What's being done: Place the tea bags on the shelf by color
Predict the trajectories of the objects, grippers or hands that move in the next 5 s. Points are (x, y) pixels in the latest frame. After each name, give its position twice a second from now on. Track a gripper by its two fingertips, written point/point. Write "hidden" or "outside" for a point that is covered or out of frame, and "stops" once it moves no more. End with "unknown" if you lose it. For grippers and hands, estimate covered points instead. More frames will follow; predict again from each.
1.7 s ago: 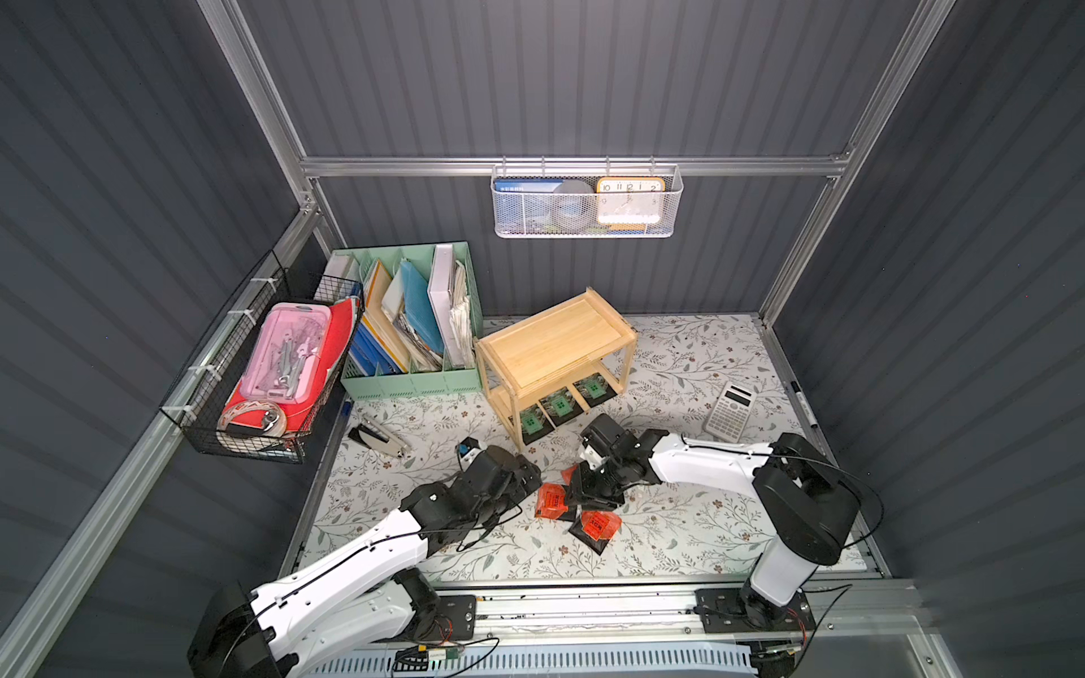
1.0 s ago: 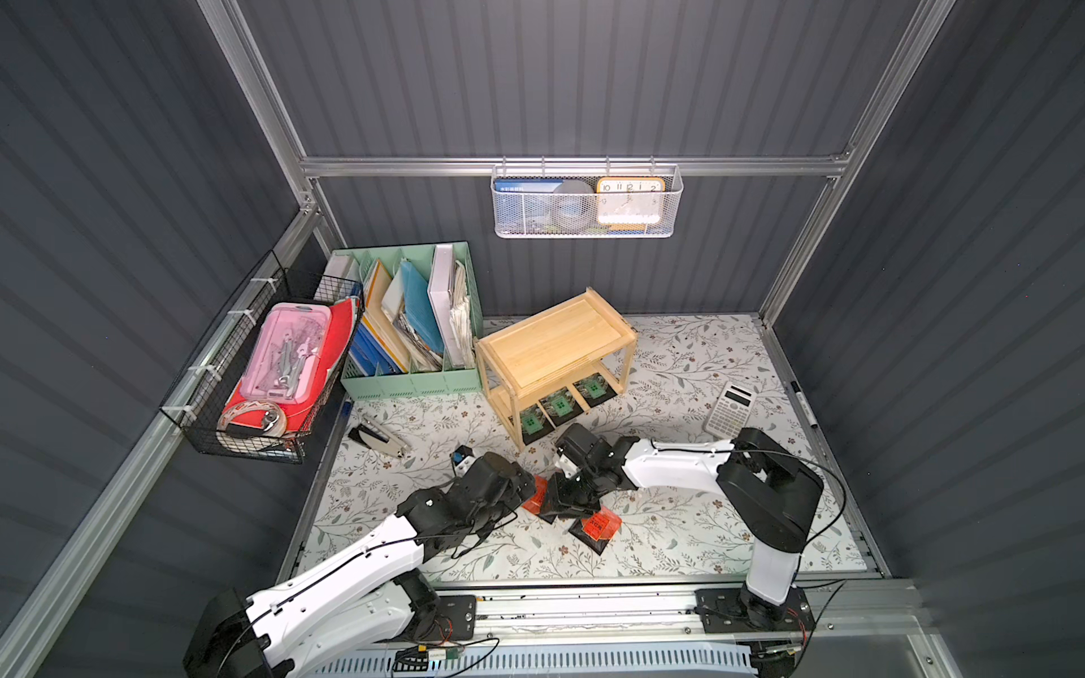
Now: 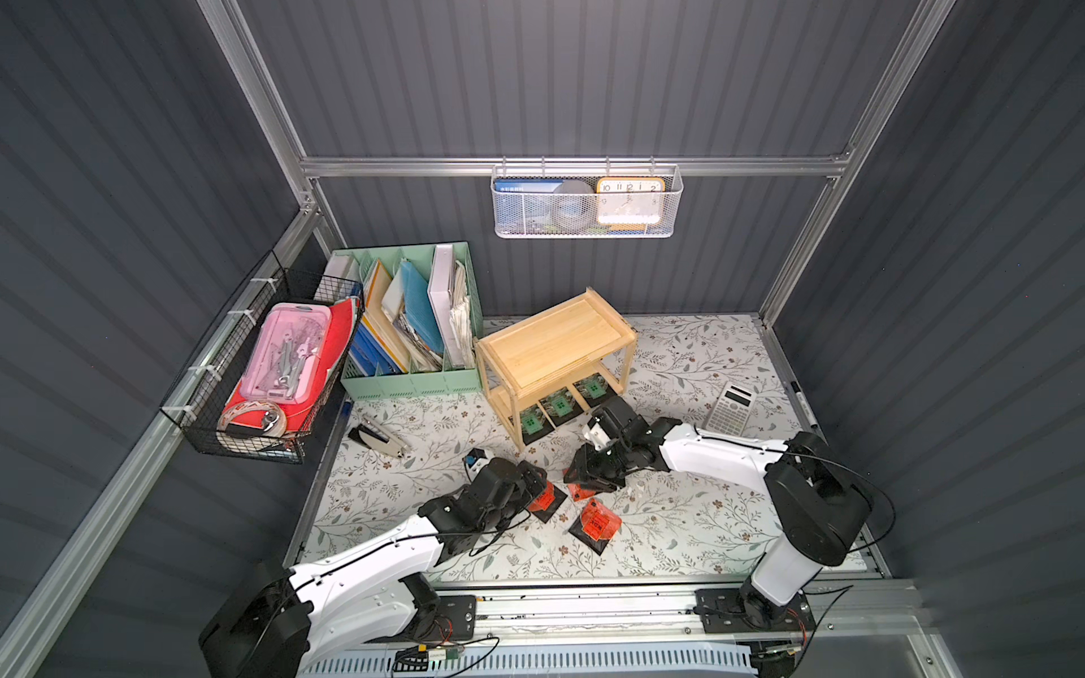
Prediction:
red and black tea bag: (544, 500) (545, 500) (546, 500) (545, 500) (545, 500) (544, 500) (545, 498) (549, 492) (563, 465) (568, 440) (571, 437)
robot's left gripper: (517, 496)/(542, 470) (524, 492)/(547, 466) (524, 494)/(547, 467) (525, 494)/(547, 466) (524, 494)/(547, 466) (524, 495)/(547, 467) (524, 495)/(547, 467) (514, 493)/(534, 460) (515, 478)/(526, 446) (532, 452)/(537, 427) (546, 435)/(548, 422)
robot's right gripper: (564, 481)/(579, 487) (559, 483)/(574, 489) (555, 483)/(570, 489) (556, 484)/(570, 491) (555, 490)/(569, 496) (551, 489)/(563, 494) (552, 490)/(555, 491) (563, 489)/(563, 489) (578, 462)/(578, 462) (583, 438)/(583, 439) (585, 437)/(585, 438)

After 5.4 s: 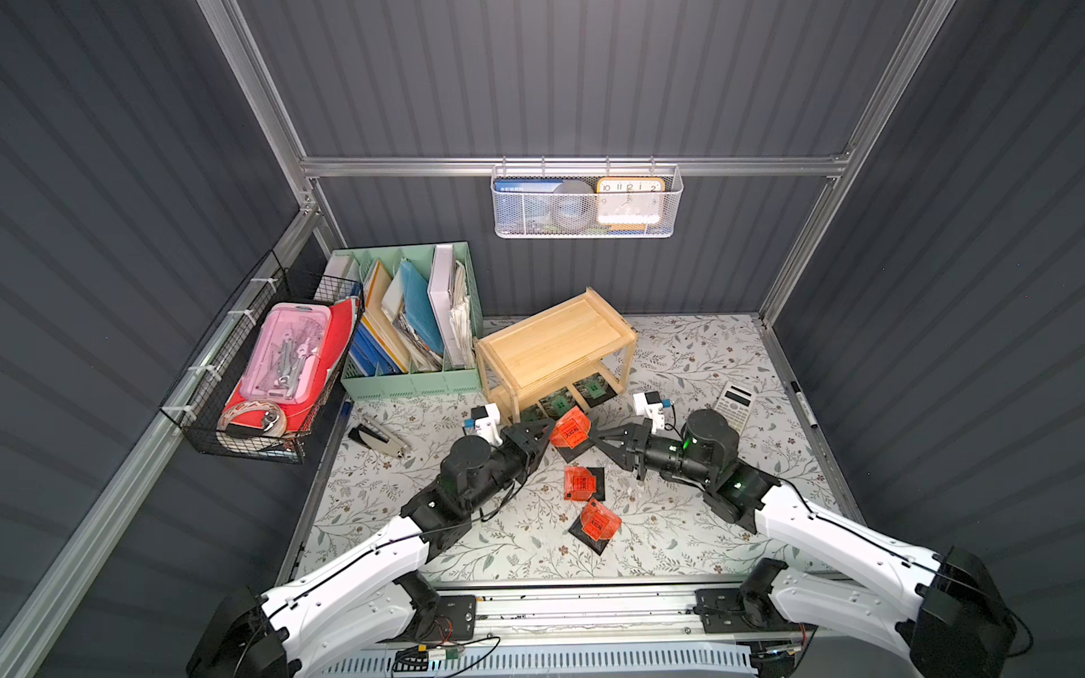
red and black tea bag: (573, 434) (573, 436) (575, 432) (568, 415) (561, 397) (552, 379) (533, 361) (527, 360) (524, 363) stops
robot's left gripper: (549, 428)/(550, 422) (550, 423)/(550, 423) (551, 420)/(551, 420) (549, 424)/(552, 414) (532, 425)/(546, 396) (492, 448)/(510, 412) (478, 465)/(494, 425) (476, 467)/(491, 428) stops
robot's right gripper: (590, 438)/(590, 438) (592, 439)/(593, 443) (593, 432)/(595, 438) (590, 427)/(590, 428) (590, 399)/(590, 400) (567, 378)/(568, 378) (541, 357)/(542, 357) (537, 357)/(537, 357) (533, 361)/(534, 361) (535, 362)/(536, 363) (539, 372)/(539, 372)

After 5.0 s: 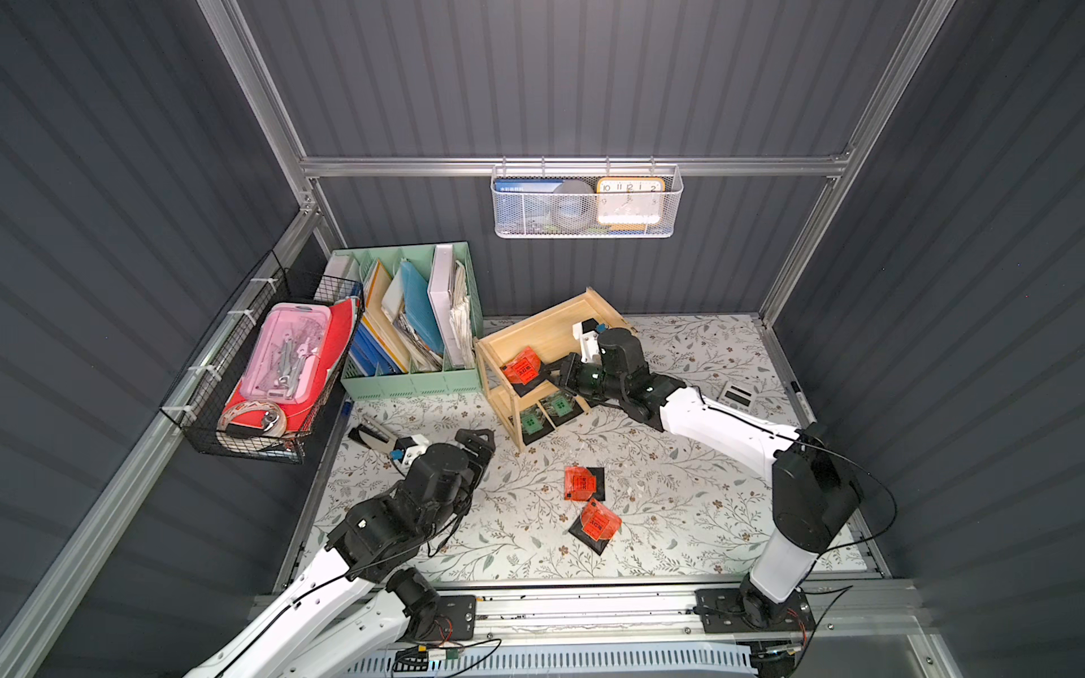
robot's left gripper: (473, 472)/(487, 432) (472, 473)/(487, 433) (472, 474)/(485, 434) (472, 474)/(485, 434) (471, 474)/(485, 434) (477, 470)/(492, 431) (502, 469)/(528, 438) (516, 483)/(548, 458) (522, 492)/(556, 471) stops
robot's right gripper: (539, 372)/(539, 372) (536, 374)/(537, 374) (535, 372)/(538, 375) (532, 368)/(540, 373) (538, 365)/(549, 371) (558, 366)/(571, 372) (604, 419)/(619, 425) (616, 487)/(632, 495) (604, 516)/(621, 525) (602, 523)/(619, 532) (594, 515)/(611, 524)

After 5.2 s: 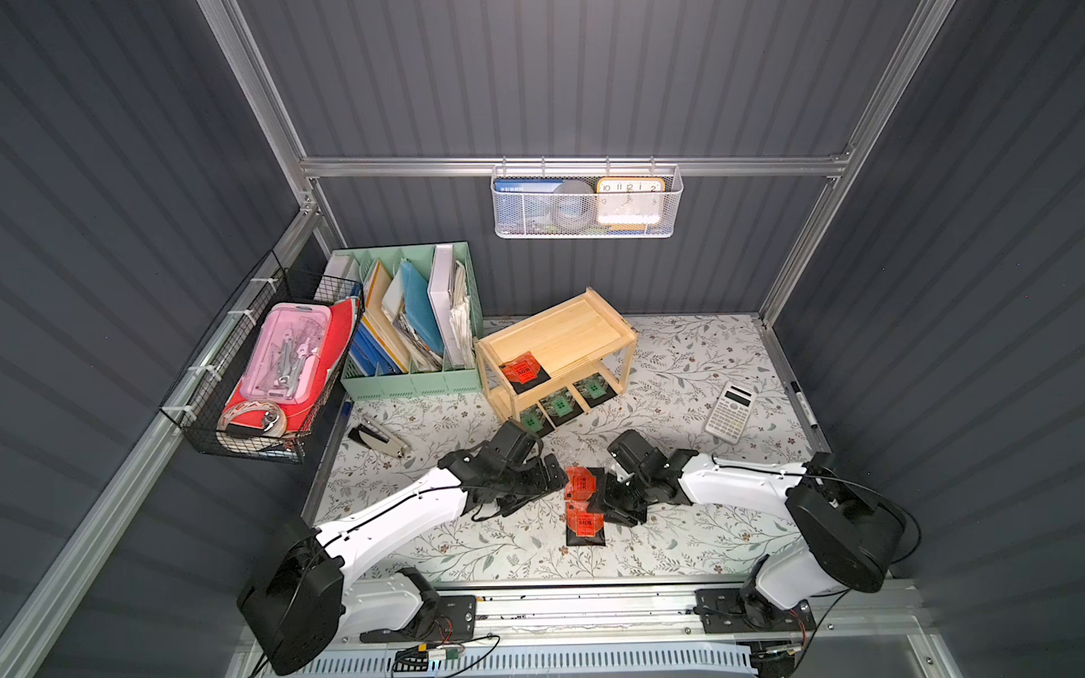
robot's left gripper: (530, 494)/(565, 475) (540, 496)/(571, 480) (545, 499)/(575, 483) (547, 500)/(576, 485) (553, 501)/(579, 487) (564, 503)/(587, 491) (561, 511)/(581, 499) (557, 520)/(576, 506) (555, 522)/(573, 506) (556, 512)/(569, 499) (558, 509)/(567, 501)

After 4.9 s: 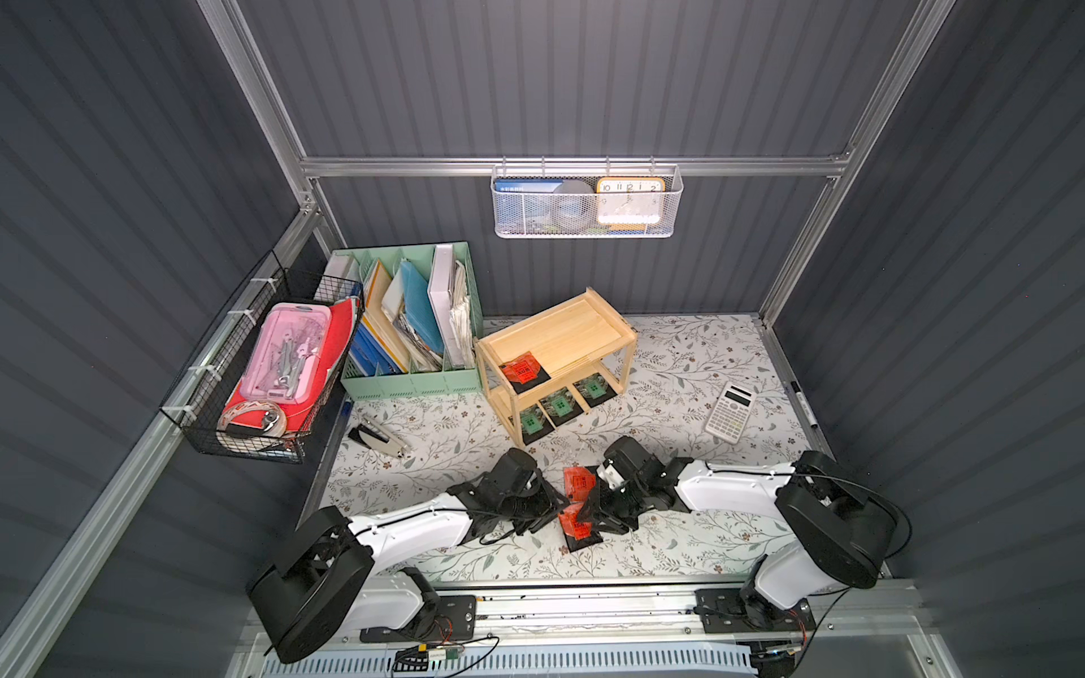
red and black tea bag: (580, 527) (582, 512) (585, 497) (587, 473) (589, 433) (590, 415) (590, 403) (590, 390) (594, 382) (594, 362) (587, 354)
robot's left gripper: (558, 509)/(567, 499) (565, 502)/(569, 499) (567, 496)/(567, 496) (577, 450)/(577, 450) (574, 414)/(574, 414) (569, 389)/(569, 389) (570, 379)/(570, 379) (568, 380)/(568, 380) (562, 391)/(568, 375) (532, 394)/(550, 360) (503, 413)/(526, 377)
robot's right gripper: (577, 521)/(592, 529) (577, 521)/(592, 528) (585, 512)/(600, 520) (614, 463)/(625, 474) (621, 434)/(626, 448) (610, 419)/(612, 432) (608, 412)/(609, 423) (603, 399)/(603, 405) (606, 394)/(606, 394) (609, 374)/(610, 375) (595, 364)/(596, 365)

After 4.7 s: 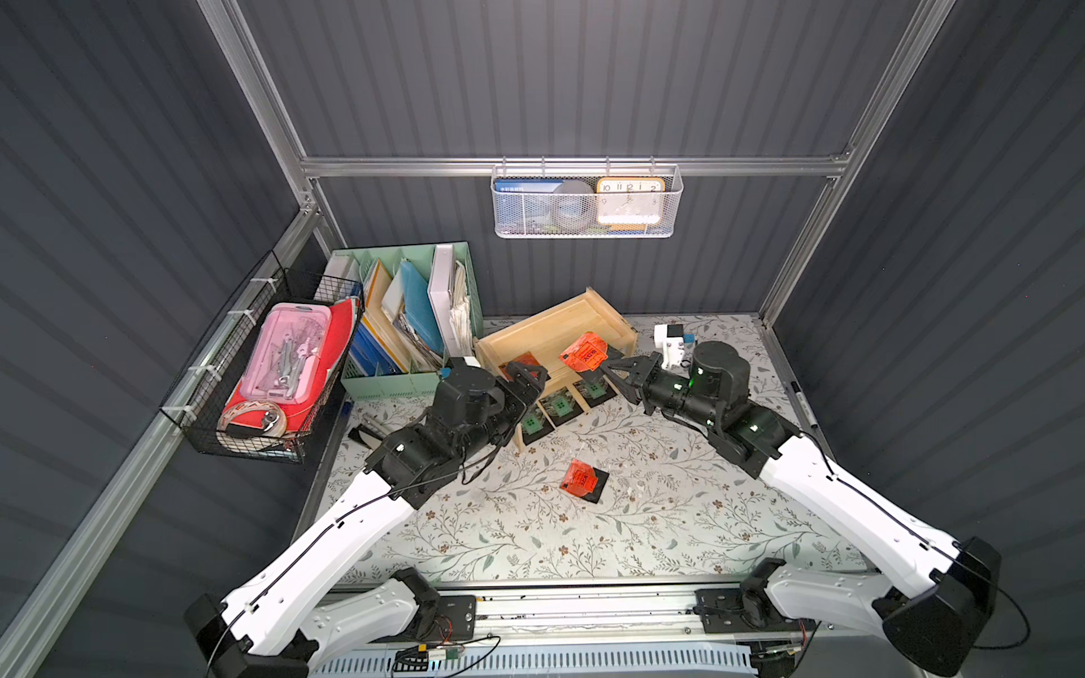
red and black tea bag: (590, 356) (585, 353) (570, 347) (566, 349) (565, 353) stops
robot's left gripper: (519, 404)/(541, 369) (495, 418)/(519, 382) (480, 428)/(506, 392) (476, 431)/(503, 394) (473, 431)/(501, 394) (472, 432)/(499, 396) stops
robot's right gripper: (601, 365)/(601, 366) (593, 359)/(593, 359) (572, 350)/(573, 351) (568, 351)/(568, 352) (568, 357)/(568, 358) (567, 362)/(568, 363) (566, 360)/(567, 362) (565, 357)/(568, 365) (566, 356)/(571, 367) (568, 357)/(574, 369) (572, 367)/(580, 380)

